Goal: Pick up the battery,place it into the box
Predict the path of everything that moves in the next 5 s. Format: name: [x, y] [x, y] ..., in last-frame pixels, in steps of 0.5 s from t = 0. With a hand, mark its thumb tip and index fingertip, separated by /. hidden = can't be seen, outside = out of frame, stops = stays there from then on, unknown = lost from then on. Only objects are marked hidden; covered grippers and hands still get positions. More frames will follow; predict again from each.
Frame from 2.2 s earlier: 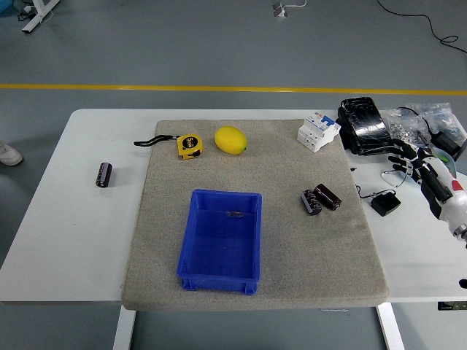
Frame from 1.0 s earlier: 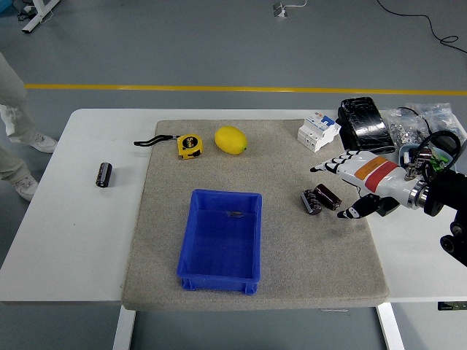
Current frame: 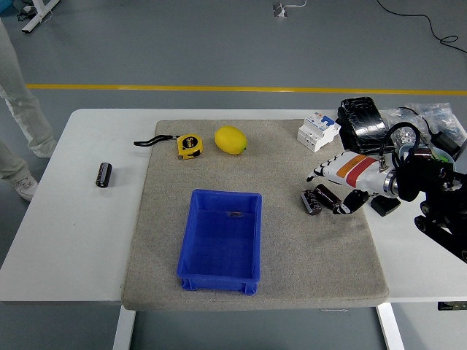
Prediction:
dark brown cylindrical battery: [327, 197] [327, 197] [327, 197] [330, 198] [333, 199] [332, 196] [313, 186] [258, 198] [222, 239] [211, 261] [207, 266]
white and black robot hand: [333, 211]/[307, 180] [335, 212]/[310, 182] [336, 215]/[312, 187] [338, 215]/[316, 188] [340, 214]/[321, 189] [337, 213]/[320, 187] [319, 204]/[301, 176] [269, 216]/[241, 189] [237, 246]/[201, 214] [243, 234]/[207, 196] [269, 206]/[239, 163]

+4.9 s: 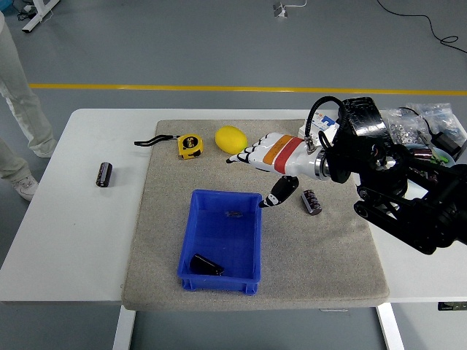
dark battery with grey stripe: [311, 202] [311, 202] [311, 202] [315, 203] [323, 203] [317, 198] [270, 201] [223, 222] [210, 245] [207, 248] [206, 249]
white and black robot hand: [260, 205]/[227, 161] [298, 211]/[277, 173] [310, 224]/[295, 192] [312, 221]/[305, 200] [314, 217]/[313, 201] [309, 212]/[308, 197] [263, 216]/[259, 199] [228, 234]/[207, 201] [245, 225]/[214, 172] [294, 170]/[287, 124] [377, 139]/[373, 101]

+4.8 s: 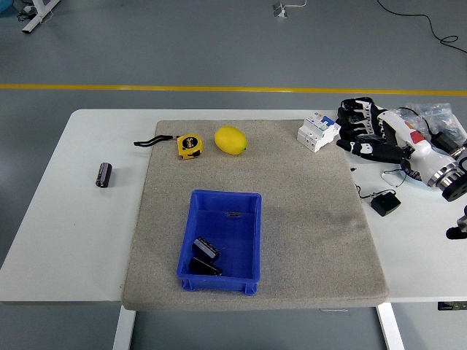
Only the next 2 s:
white and black robot hand: [338, 143]/[341, 104] [436, 133]/[421, 96] [454, 157]/[438, 127] [462, 154]/[444, 122] [466, 151]/[445, 119]

